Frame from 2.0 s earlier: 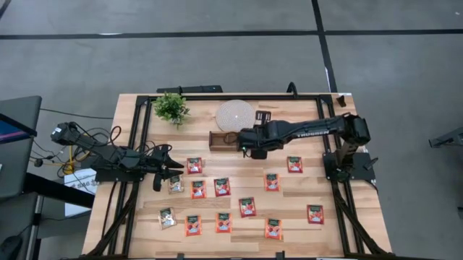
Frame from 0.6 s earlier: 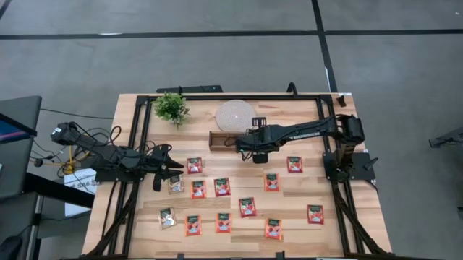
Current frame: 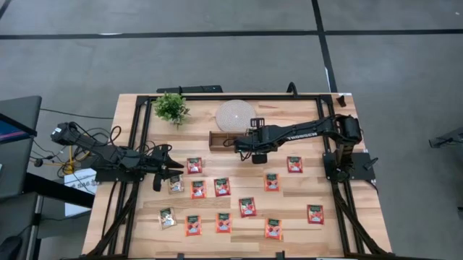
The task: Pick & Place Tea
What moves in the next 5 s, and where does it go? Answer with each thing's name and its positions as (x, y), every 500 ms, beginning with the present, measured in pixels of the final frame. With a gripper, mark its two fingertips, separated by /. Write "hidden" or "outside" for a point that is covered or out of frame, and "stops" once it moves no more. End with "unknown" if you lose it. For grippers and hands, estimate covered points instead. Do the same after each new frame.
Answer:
robot's left gripper: (184, 168)/(183, 173) (184, 168)/(183, 173) (184, 168)/(183, 173) (184, 168)/(183, 173) (184, 168)/(183, 173) (183, 165)/(182, 170) (184, 167)/(183, 173) (187, 173)/(186, 178) (185, 182)/(184, 188) (178, 177)/(179, 182) (180, 176)/(180, 181)
robot's right gripper: (255, 138)/(255, 138) (255, 137)/(255, 137) (255, 138)/(254, 135) (259, 135)/(259, 132) (283, 137)/(285, 134) (287, 144)/(288, 141) (280, 153)/(281, 150) (283, 154)/(282, 151) (296, 147)/(295, 145) stops

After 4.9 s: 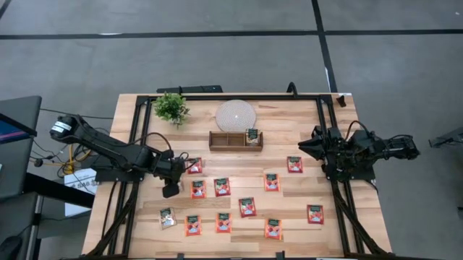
beige tea bag: (176, 184) (176, 184) (176, 184) (176, 184) (176, 184) (176, 184) (176, 184) (176, 182) (185, 174) (207, 164) (230, 155)
robot's left gripper: (179, 176)/(180, 181) (180, 175)/(180, 181) (179, 169)/(179, 174) (175, 170)/(176, 175) (175, 171)/(176, 176) (175, 174)/(176, 179) (176, 178)/(176, 179) (167, 174)/(167, 174) (177, 168)/(177, 168) (203, 159)/(203, 159) (227, 148)/(227, 148)
robot's right gripper: (299, 147)/(298, 145) (299, 147)/(298, 145) (299, 147)/(298, 145) (299, 147)/(298, 145) (299, 147)/(298, 145) (299, 147)/(298, 145) (299, 147)/(298, 145) (299, 147)/(298, 145) (299, 144)/(298, 142) (287, 142)/(287, 140) (268, 150)/(268, 147)

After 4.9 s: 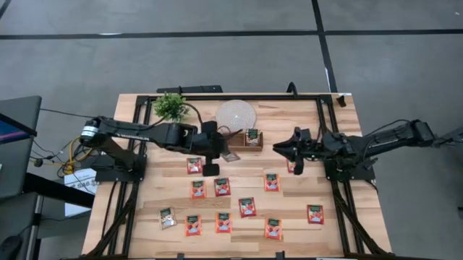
beige tea bag: (229, 155) (234, 153) (235, 152) (237, 151) (241, 154) (243, 154) (243, 154) (244, 153) (244, 152) (243, 148) (246, 137)
robot's left gripper: (225, 150)/(225, 150) (229, 147)/(229, 147) (230, 146)/(230, 146) (231, 147)/(231, 147) (235, 147)/(235, 147) (237, 149)/(237, 149) (237, 149)/(237, 149) (238, 149)/(238, 149) (238, 149)/(238, 149) (234, 141)/(234, 141) (208, 137)/(208, 137)
robot's right gripper: (272, 149)/(272, 146) (252, 151)/(253, 148) (242, 153)/(242, 148) (240, 149)/(241, 141) (239, 150)/(240, 142) (241, 150)/(242, 143) (241, 149)/(242, 144) (242, 150)/(242, 149) (242, 149)/(242, 149) (243, 146)/(243, 146) (249, 137)/(249, 137)

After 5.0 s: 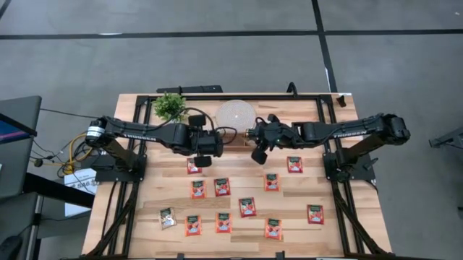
robot's left gripper: (208, 137)/(208, 137) (200, 141)/(200, 141) (190, 142)/(190, 142) (190, 144)/(190, 144) (191, 146)/(191, 146) (191, 146)/(191, 146) (191, 146)/(191, 146) (191, 146)/(191, 146) (191, 146)/(191, 146) (192, 151)/(192, 151) (175, 166)/(175, 166)
robot's right gripper: (249, 137)/(249, 137) (252, 130)/(252, 130) (257, 129)/(257, 129) (256, 129)/(256, 129) (255, 130)/(255, 130) (255, 130)/(255, 130) (255, 130)/(255, 130) (255, 131)/(255, 131) (255, 132)/(256, 130) (252, 133)/(254, 131) (261, 145)/(262, 142)

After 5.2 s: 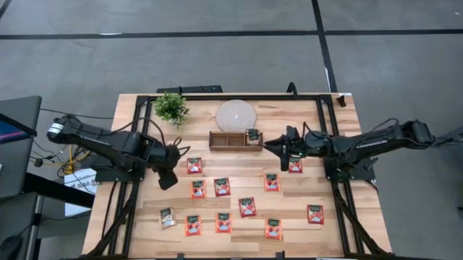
robot's left gripper: (173, 172)/(173, 172) (168, 189)/(168, 189) (164, 206)/(164, 206) (164, 213)/(164, 213) (166, 210)/(166, 210) (165, 206)/(167, 211) (163, 206)/(165, 211) (163, 209)/(165, 214) (164, 211)/(164, 211) (161, 205)/(161, 205) (169, 193)/(169, 193)

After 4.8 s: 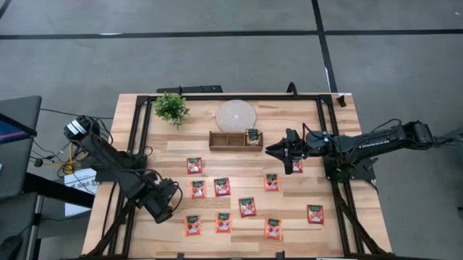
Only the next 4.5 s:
beige tea bag: hidden (184, 188) (206, 168) (215, 157) (216, 149) (219, 143) (225, 142) (228, 142) stops
robot's left gripper: (163, 200)/(163, 200) (182, 181)/(182, 181) (205, 159)/(205, 159) (211, 148)/(211, 148) (211, 142)/(211, 142) (215, 136)/(215, 136) (223, 137)/(223, 137) (226, 136)/(226, 136) stops
robot's right gripper: (265, 152)/(265, 149) (258, 159)/(258, 156) (242, 163)/(241, 160) (229, 157)/(228, 154) (226, 147)/(226, 144) (226, 141)/(226, 134) (227, 133)/(228, 126) (228, 134)/(229, 126) stops

